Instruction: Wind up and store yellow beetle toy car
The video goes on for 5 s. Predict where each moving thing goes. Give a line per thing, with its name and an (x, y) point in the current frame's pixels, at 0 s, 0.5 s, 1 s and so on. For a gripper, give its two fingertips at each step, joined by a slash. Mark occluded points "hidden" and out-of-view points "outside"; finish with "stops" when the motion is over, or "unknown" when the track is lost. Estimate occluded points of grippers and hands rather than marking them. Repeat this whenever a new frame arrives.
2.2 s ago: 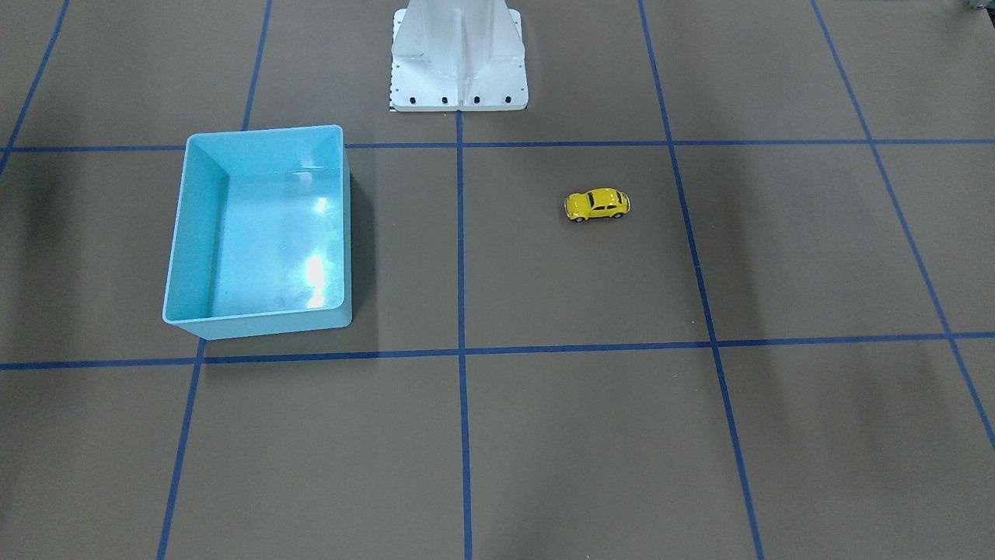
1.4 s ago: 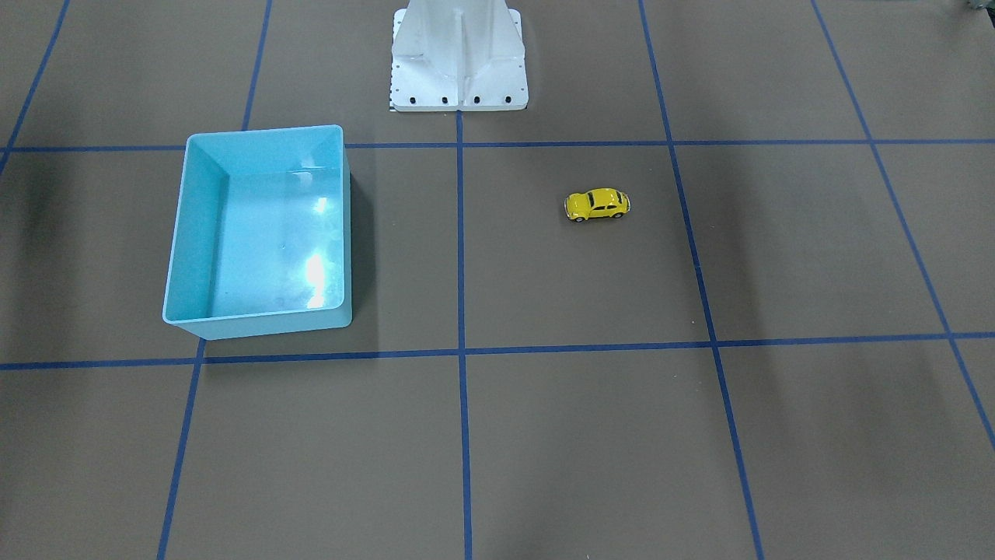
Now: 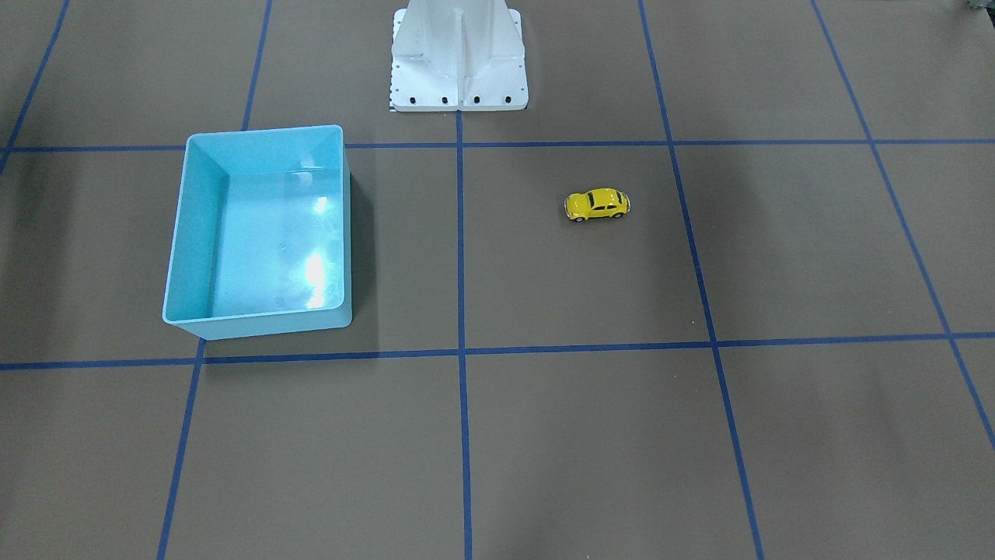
robot's left gripper: outside outside (939, 190)/(868, 162) (739, 189)/(694, 144) (610, 168)/(592, 122) (579, 183)/(569, 142) (581, 204)/(572, 164) (591, 213)/(581, 173) (594, 228)/(582, 188) (591, 229)/(580, 189) (587, 224)/(577, 184)

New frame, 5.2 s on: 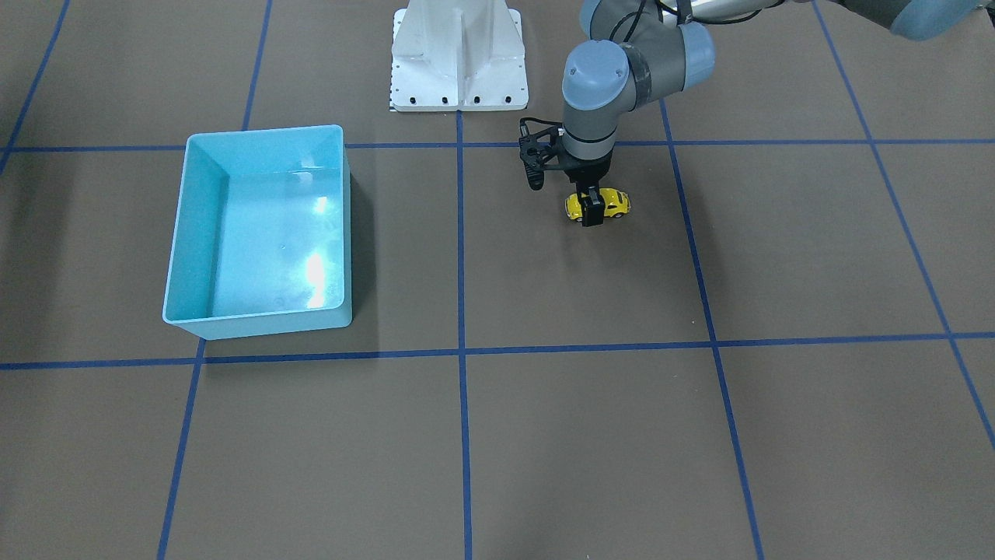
yellow beetle toy car: (597, 204) (597, 204) (597, 204) (597, 204) (597, 204) (594, 199) (591, 194) (586, 190) (578, 186) (580, 189) (584, 193)
robot's left gripper: (587, 223)/(577, 183) (589, 224)/(578, 184) (587, 224)/(576, 184) (585, 224)/(574, 184) (584, 224)/(574, 186) (579, 216)/(573, 193) (576, 210)/(571, 187) (566, 203)/(561, 180) (560, 199)/(556, 176) (555, 200)/(551, 176) (565, 201)/(561, 178)

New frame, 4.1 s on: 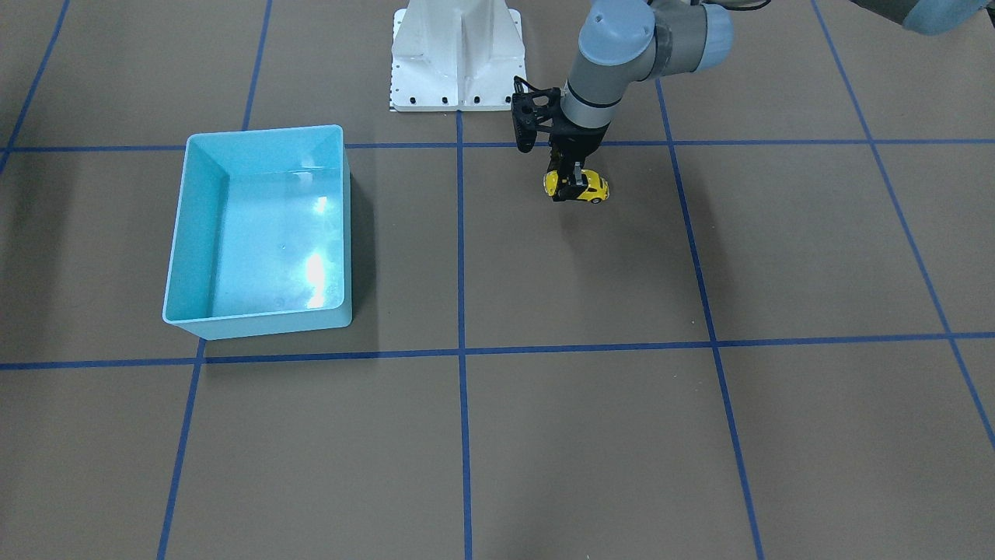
yellow beetle toy car: (577, 185) (581, 190) (585, 194) (588, 198) (591, 198) (595, 197) (601, 195) (608, 192) (616, 189) (623, 188) (627, 187)
robot's left gripper: (558, 199)/(554, 175) (556, 200)/(552, 177) (566, 202)/(563, 179) (572, 208)/(568, 186) (574, 209)/(570, 187) (578, 207)/(574, 185) (582, 207)/(578, 184) (589, 204)/(585, 182) (598, 201)/(594, 178) (606, 199)/(601, 177) (610, 198)/(606, 176)

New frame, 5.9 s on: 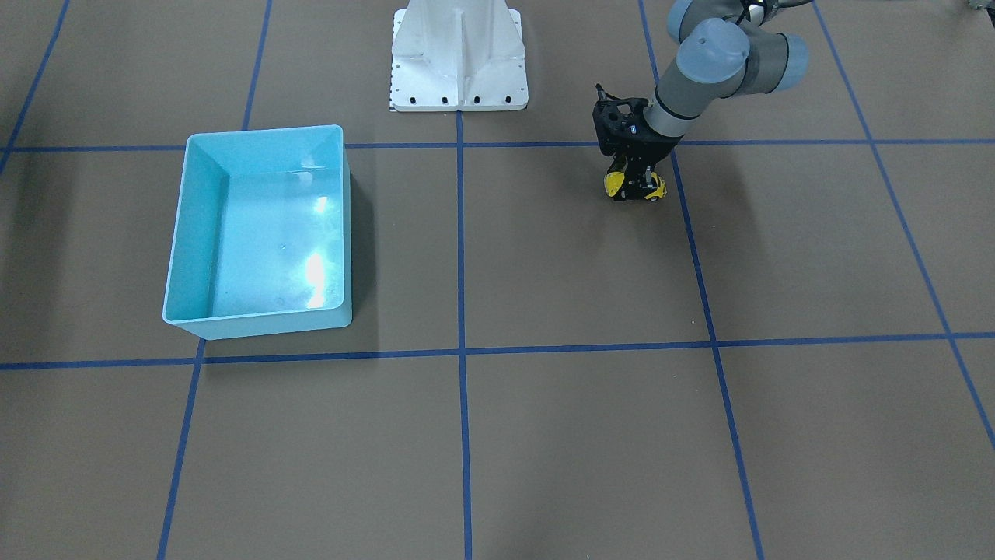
yellow beetle toy car: (636, 185) (643, 184) (648, 182) (652, 181) (634, 182) (588, 185) (541, 187) (527, 188) stops
robot's left gripper: (618, 198)/(613, 176) (625, 197)/(620, 175) (632, 195)/(626, 173) (635, 195)/(629, 173) (638, 198)/(630, 170) (642, 202)/(631, 162) (648, 199)/(637, 159) (665, 198)/(652, 157) (689, 200)/(673, 158) (736, 210)/(712, 167) (813, 220)/(769, 181)

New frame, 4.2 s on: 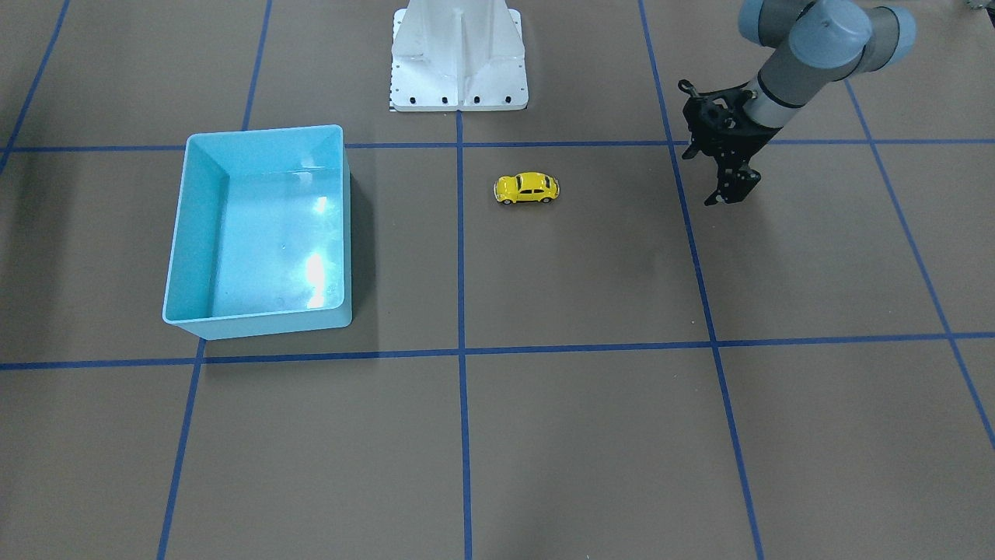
robot's left gripper: (708, 203)/(688, 161) (768, 215)/(735, 174) (872, 224)/(817, 192) (992, 206)/(924, 190) outside outside outside outside stops
robot's right gripper: outside outside outside (17, 266)/outside (162, 252)/(87, 286) (267, 211)/(204, 252) (353, 165)/(304, 211) (424, 125)/(396, 167) (485, 117)/(467, 161) (509, 150)/(502, 191) (526, 159)/(521, 199)

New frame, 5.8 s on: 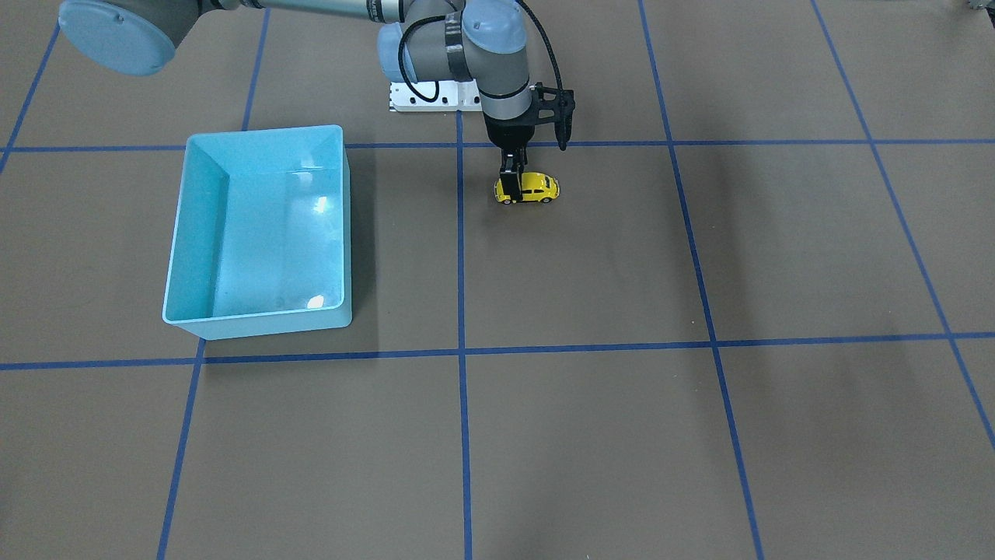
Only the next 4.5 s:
yellow beetle toy car: (527, 188) (517, 172) (501, 157) (406, 155) (312, 153) (271, 177) (269, 205) (270, 216) (271, 222) (277, 227)
robot's right gripper: (526, 164)/(521, 200) (531, 173)/(529, 192) (498, 145)/(494, 166) (378, 122)/(369, 146) (293, 133)/(285, 157) (263, 162)/(256, 187) (265, 195)/(259, 219) (266, 204)/(260, 228) (267, 202)/(259, 232) (257, 178)/(243, 229)

